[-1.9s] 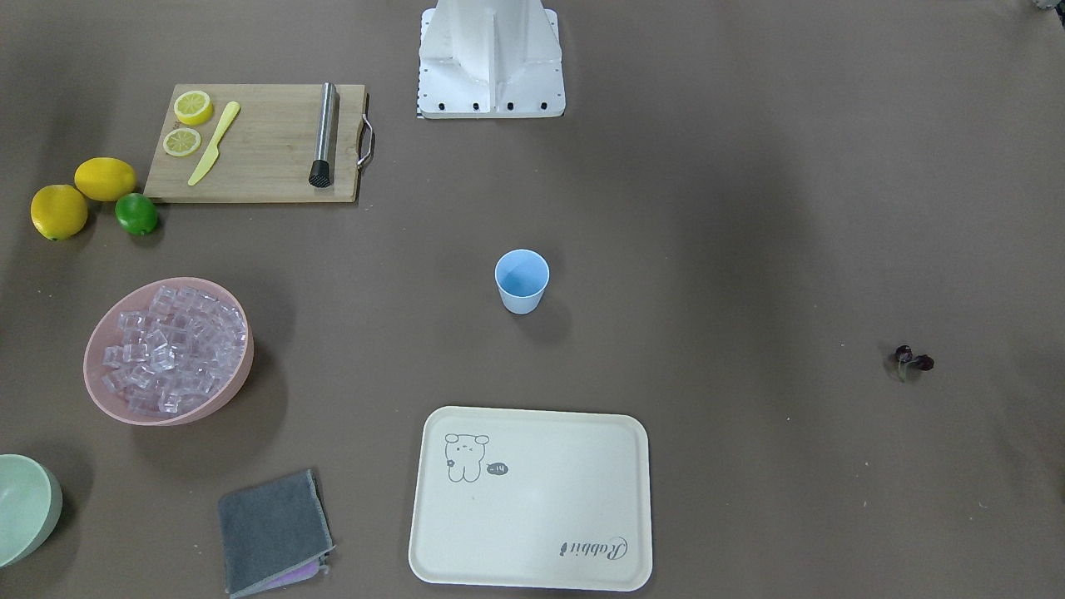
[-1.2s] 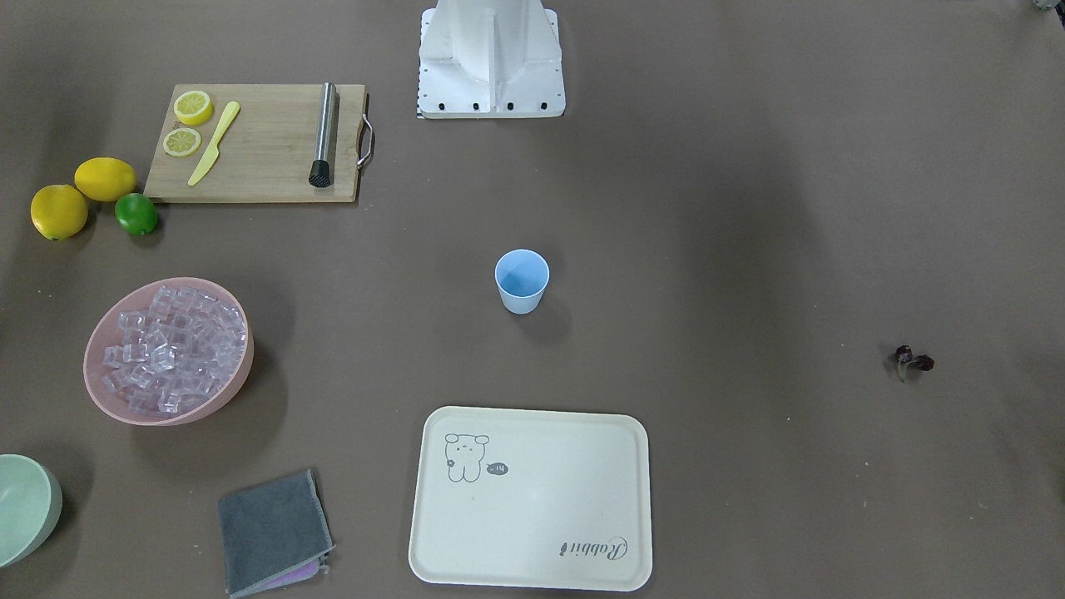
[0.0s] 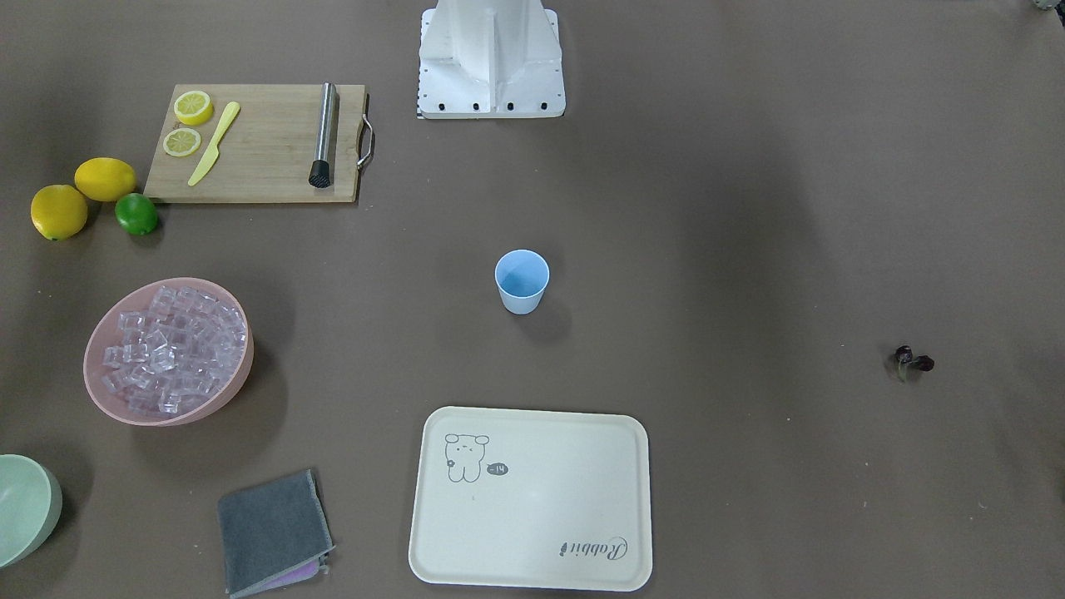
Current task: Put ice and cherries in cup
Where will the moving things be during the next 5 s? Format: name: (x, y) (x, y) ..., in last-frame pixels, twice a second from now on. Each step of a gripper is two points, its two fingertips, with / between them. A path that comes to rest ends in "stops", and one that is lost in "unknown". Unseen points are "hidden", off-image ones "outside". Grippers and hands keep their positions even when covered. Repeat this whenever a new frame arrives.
clear ice cube: (171, 338) (171, 338) (171, 338) (171, 338) (173, 337) (174, 337) (208, 330) (353, 302) (498, 274) (528, 275) (523, 285)
robot's right gripper: outside (77, 260)/outside (164, 293)/(96, 323) (188, 315)/(124, 345) (186, 330)/(140, 353) (170, 337)/(155, 344) (210, 324)/(192, 331) (413, 295)/(397, 298) (535, 271)/(519, 271) (535, 266)/(519, 266) (511, 252)/(463, 255)

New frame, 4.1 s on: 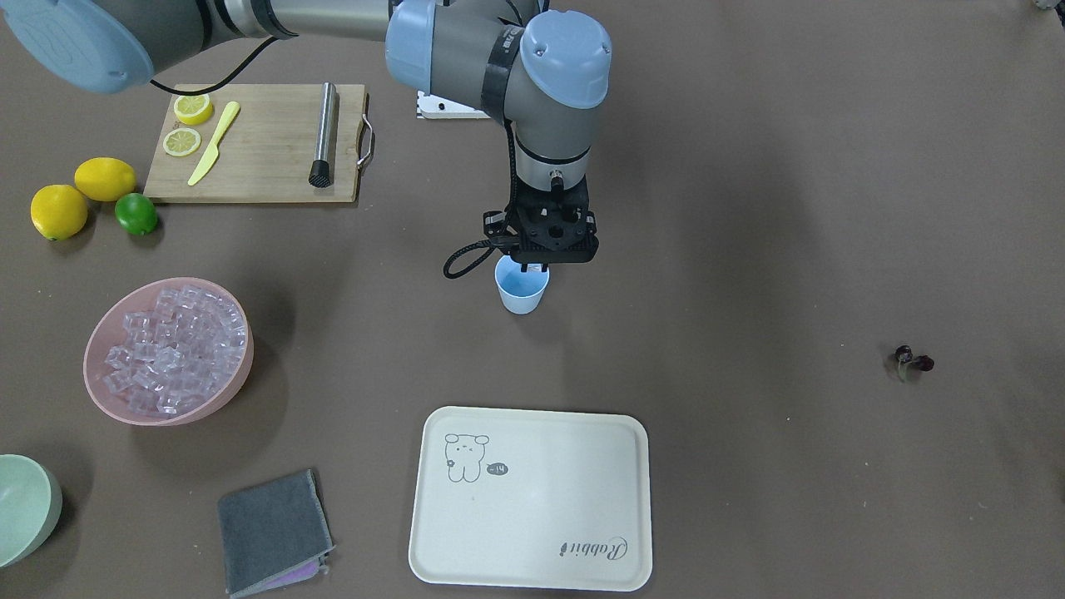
clear ice cube: (532, 268) (527, 278) (522, 288) stops
clear ice cube: (180, 358) (180, 358) (180, 358) (180, 358) (180, 358) (180, 358) (180, 358) (180, 358) (180, 358) (227, 338) (289, 313)
robot's right gripper: (539, 269)/(524, 269) (537, 265)/(514, 265) (484, 250)/(428, 254) (312, 284)/(242, 299) (207, 340)/(132, 360) (194, 351)/(124, 369) (201, 348)/(145, 363) (197, 348)/(157, 360) (190, 349)/(156, 359) (182, 353)/(163, 359) (216, 333)/(197, 338)

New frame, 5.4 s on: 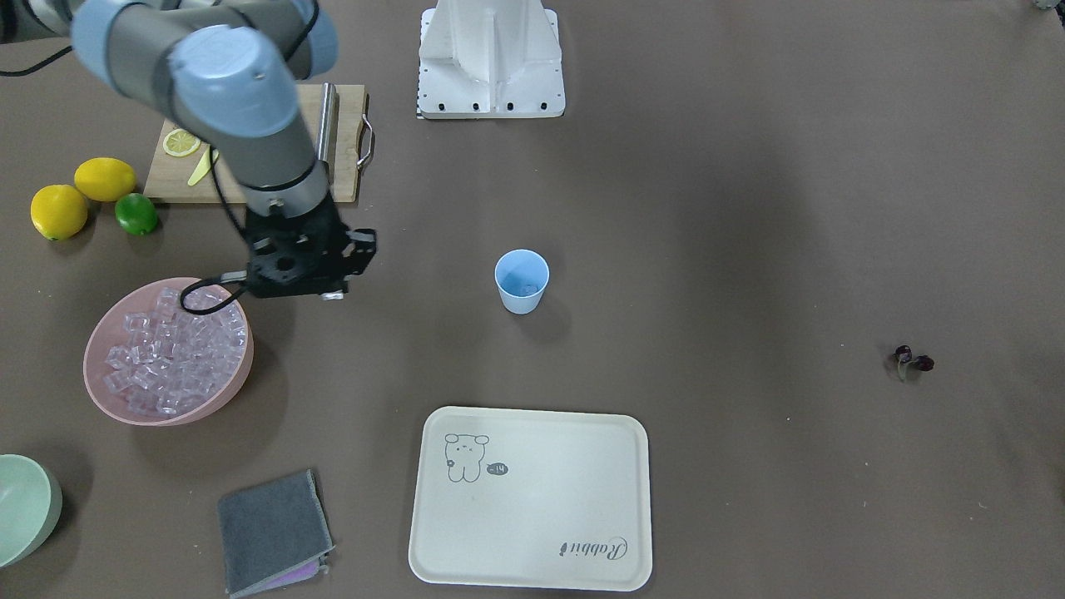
clear ice cube: (333, 295) (412, 281) (490, 268) (522, 272) (516, 283) stops
robot's right gripper: (341, 288)/(323, 290) (528, 248)/(510, 247) (534, 253)/(517, 252) (540, 247)/(497, 245) (442, 249)/(376, 253) (303, 281)/(232, 294) (205, 301)/(128, 320) (172, 321)/(95, 338) (167, 320)/(96, 336) (161, 321)/(108, 334) (159, 321)/(112, 333)

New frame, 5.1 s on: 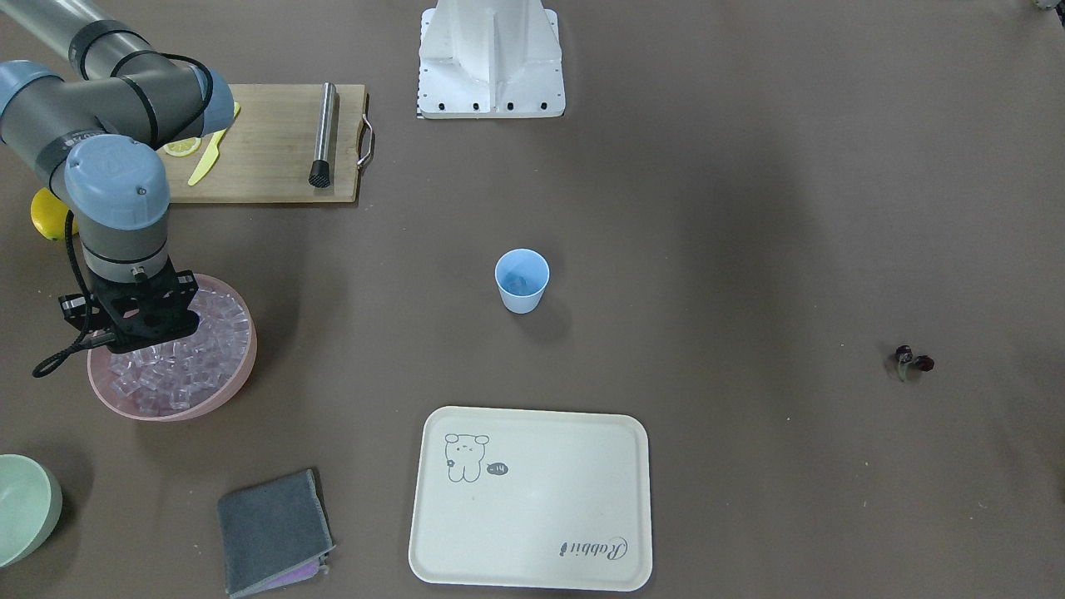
robot's right gripper: (158, 322)/(112, 333) (153, 326)/(111, 337) (145, 331)/(103, 342) (149, 332)/(107, 342) (158, 332)/(114, 342) (151, 332)/(112, 341) (141, 336)/(114, 342) (153, 339)/(116, 348) (198, 331)/(148, 333) (198, 352)/(163, 341) (209, 379)/(184, 363)

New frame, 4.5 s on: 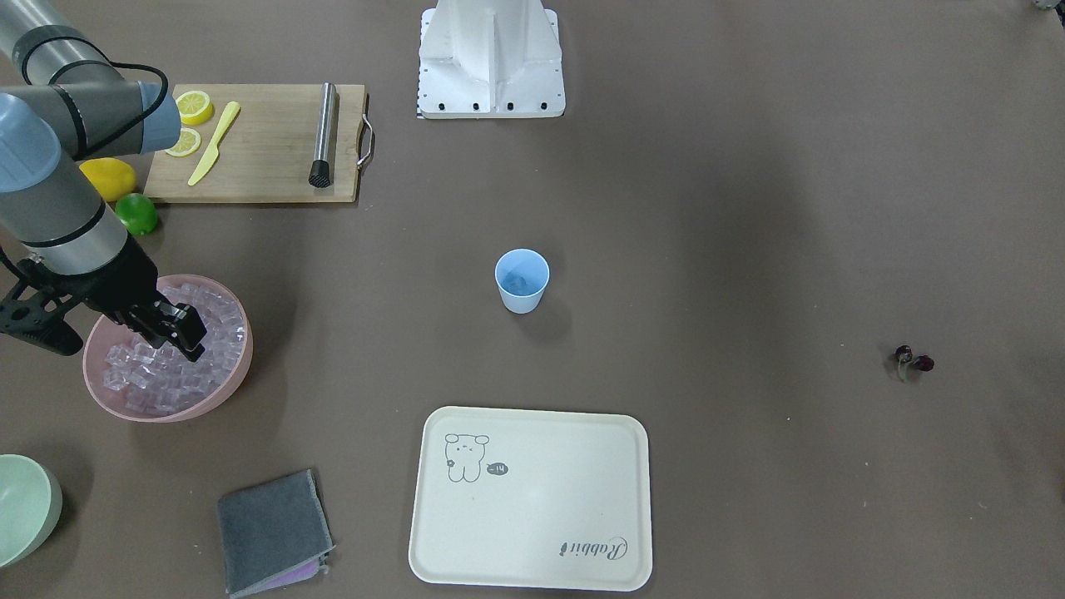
clear ice cube: (226, 334) (228, 335) (230, 336) (231, 336) (236, 335) (239, 333) (242, 330) (243, 328) (244, 326) (300, 310) (414, 279)
robot's right gripper: (198, 354)/(163, 342) (210, 379)/(186, 364) (205, 375)/(184, 358) (215, 358)/(194, 342) (227, 347)/(208, 334) (237, 343)/(217, 331) (241, 341)/(219, 330) (231, 339)/(221, 334) (200, 338)/(189, 333) (349, 309)/(336, 301) (527, 258)/(513, 251)

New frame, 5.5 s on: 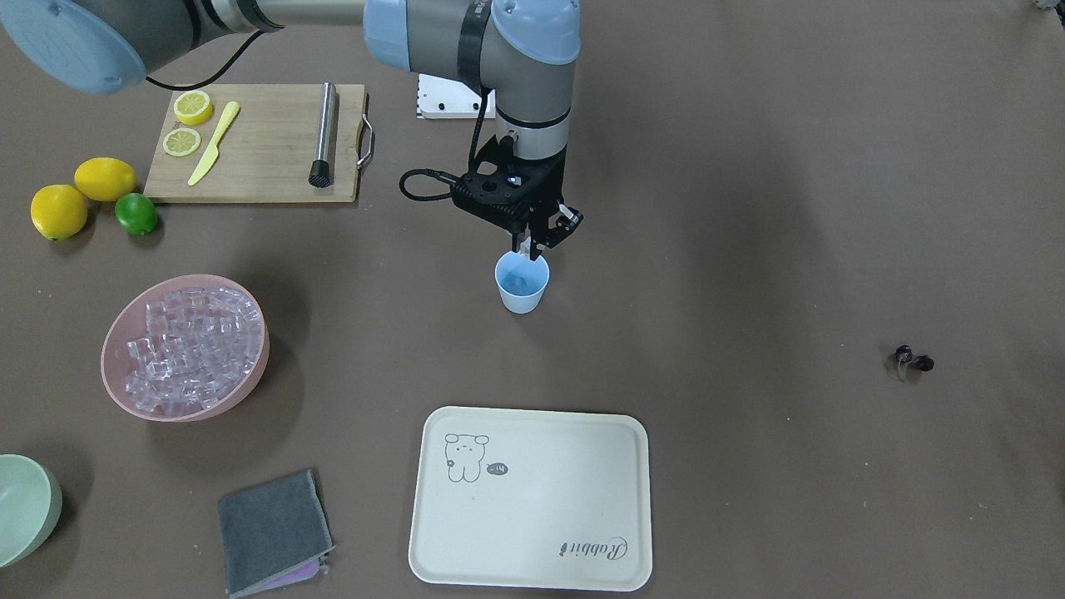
clear ice cube: (526, 250) (527, 262) (527, 275) stops
robot's left gripper: outside outside outside outside outside outside/(1042, 286) (1043, 334)/(979, 324) (1020, 364)/(959, 357) (994, 365)/(935, 359) (956, 370)/(896, 358) (945, 371)/(886, 359)
robot's right gripper: (532, 258)/(518, 251) (531, 260)/(491, 243) (422, 235)/(354, 228) (138, 304)/(51, 314) outside outside outside outside stops

